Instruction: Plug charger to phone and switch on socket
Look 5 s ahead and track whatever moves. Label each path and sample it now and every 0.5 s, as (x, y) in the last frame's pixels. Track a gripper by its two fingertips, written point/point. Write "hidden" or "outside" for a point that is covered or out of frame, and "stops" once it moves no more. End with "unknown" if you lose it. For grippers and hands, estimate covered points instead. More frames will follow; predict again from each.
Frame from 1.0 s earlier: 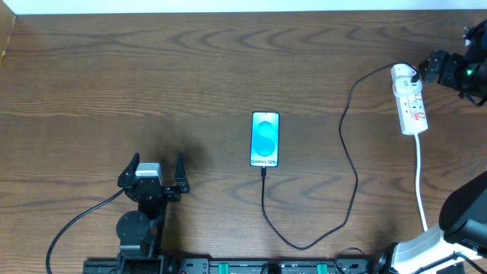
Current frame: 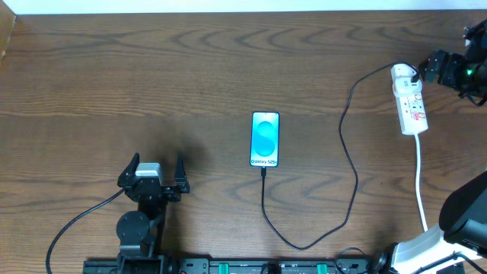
robot's right gripper: (419, 68)/(455, 78) (419, 71)/(456, 81) (390, 57)/(430, 57) (367, 114)/(407, 110) (361, 147)/(400, 143) (366, 156)/(406, 155) (385, 150)/(426, 157) (384, 149)/(425, 157) (384, 149)/(425, 157) (383, 149)/(424, 157) (363, 152)/(404, 152)

